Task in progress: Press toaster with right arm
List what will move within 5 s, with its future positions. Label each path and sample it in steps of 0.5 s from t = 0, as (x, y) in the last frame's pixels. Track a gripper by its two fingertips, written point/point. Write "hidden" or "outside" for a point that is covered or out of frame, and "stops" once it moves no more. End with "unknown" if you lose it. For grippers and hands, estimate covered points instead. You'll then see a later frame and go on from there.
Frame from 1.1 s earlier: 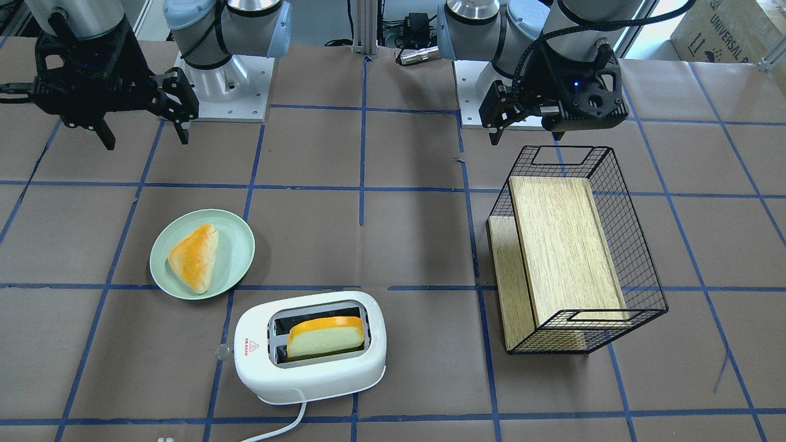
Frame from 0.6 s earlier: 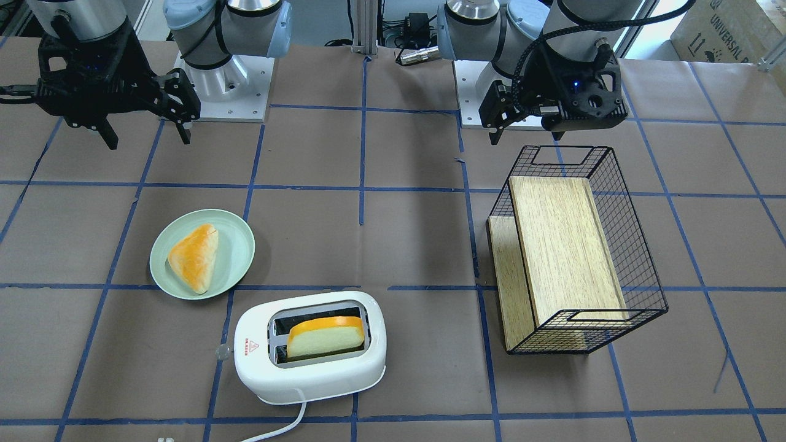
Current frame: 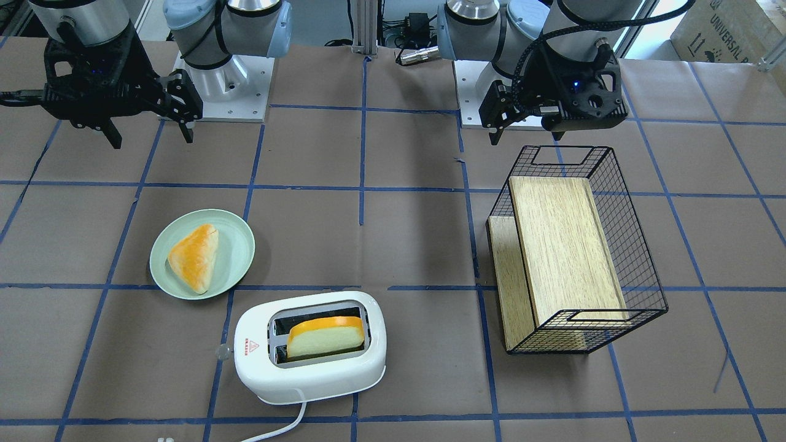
left gripper: (118, 149)/(190, 142) (123, 150)/(190, 144) (140, 195)/(186, 188) (158, 247)/(181, 238) (176, 298)/(176, 288) (193, 317)/(189, 308) (208, 331)/(206, 323) (221, 343)/(219, 336) (229, 353)/(226, 347) (231, 358)/(229, 352) (232, 360)/(231, 354)

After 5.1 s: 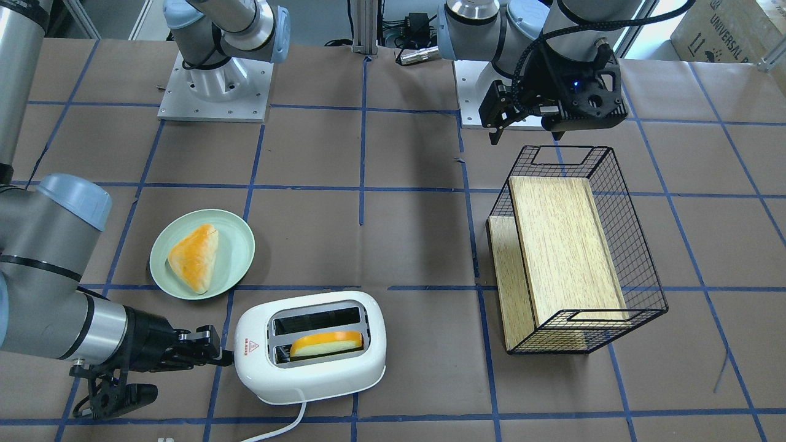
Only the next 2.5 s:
left gripper: (232, 361)/(231, 355) (231, 367)/(230, 360) (208, 350)/(182, 352) (182, 331)/(128, 341) (157, 280)/(119, 290) (131, 182)/(178, 177)

